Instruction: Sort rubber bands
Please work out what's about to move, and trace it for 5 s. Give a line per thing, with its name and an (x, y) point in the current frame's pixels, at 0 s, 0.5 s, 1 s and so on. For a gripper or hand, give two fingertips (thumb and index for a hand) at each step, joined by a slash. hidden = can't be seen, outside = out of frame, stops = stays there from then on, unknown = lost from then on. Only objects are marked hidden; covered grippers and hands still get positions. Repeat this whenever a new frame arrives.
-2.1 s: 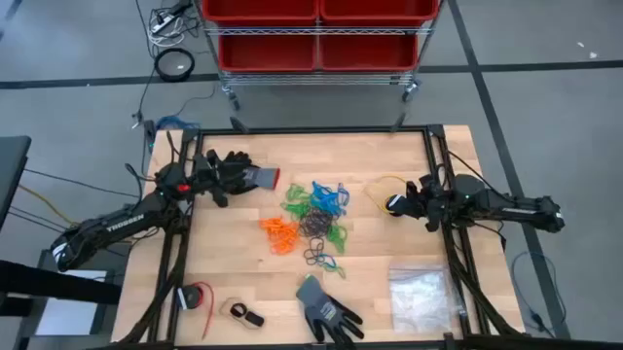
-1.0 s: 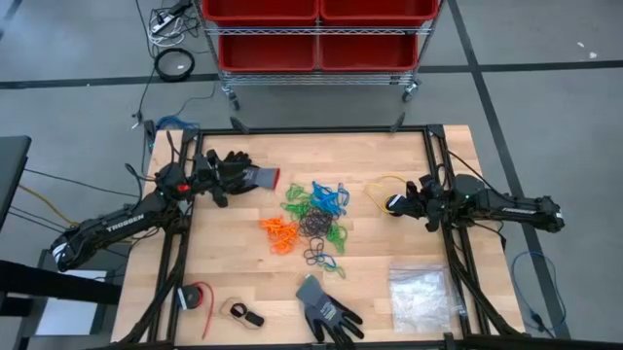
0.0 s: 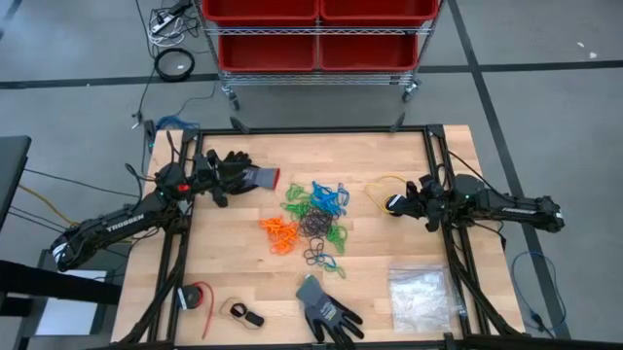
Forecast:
gloved human hand: outside outside outside outside outside outside outside outside outside (307, 341)/(316, 318) (310, 313)/(324, 300)

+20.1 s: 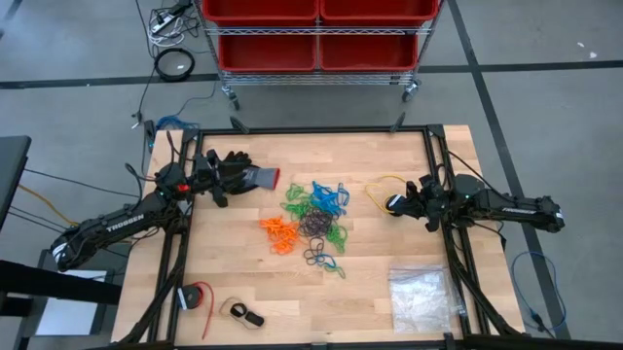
clear plastic zip bag: (421, 298) (421, 298) (421, 298) (421, 298) (421, 298) (421, 298) (421, 298) (421, 298) (414, 297) (408, 296) (384, 282)
robot's right gripper: (390, 208)/(390, 208) (390, 190)/(390, 190) (414, 152)/(414, 152) (421, 151)/(421, 151) (398, 176)/(397, 176) (337, 220)/(336, 217) (378, 268)/(378, 252) (405, 294)/(409, 282) (409, 287)/(413, 277) (409, 284)/(409, 284) (354, 261)/(354, 261)

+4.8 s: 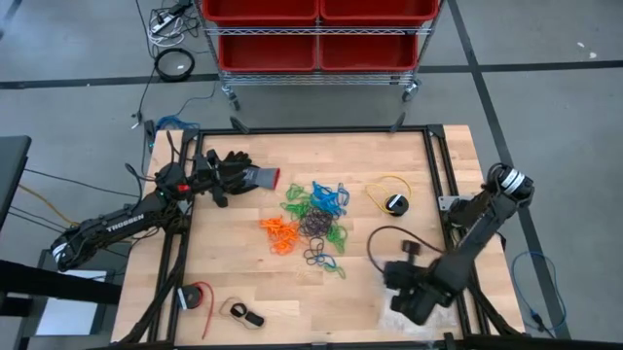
clear plastic zip bag: (403, 295) (345, 257) (314, 232) (320, 230) (320, 229) (319, 220) (318, 219) (315, 213) (313, 210) stops
robot's left gripper: (245, 165)/(247, 174) (245, 165)/(247, 174) (245, 165)/(247, 174) (245, 165)/(247, 174) (242, 161)/(244, 170) (242, 162)/(242, 170) (241, 158)/(241, 166) (252, 170)/(250, 177) (275, 183)/(271, 191) (299, 198)/(293, 207) (303, 205)/(302, 207)
robot's right gripper: (387, 271)/(387, 271) (297, 241)/(297, 241) (321, 217)/(321, 217) (328, 234)/(328, 234) (326, 227)/(326, 227) (324, 218)/(324, 218) (324, 219)/(324, 219) (322, 214)/(322, 214) (315, 209)/(315, 209) stops

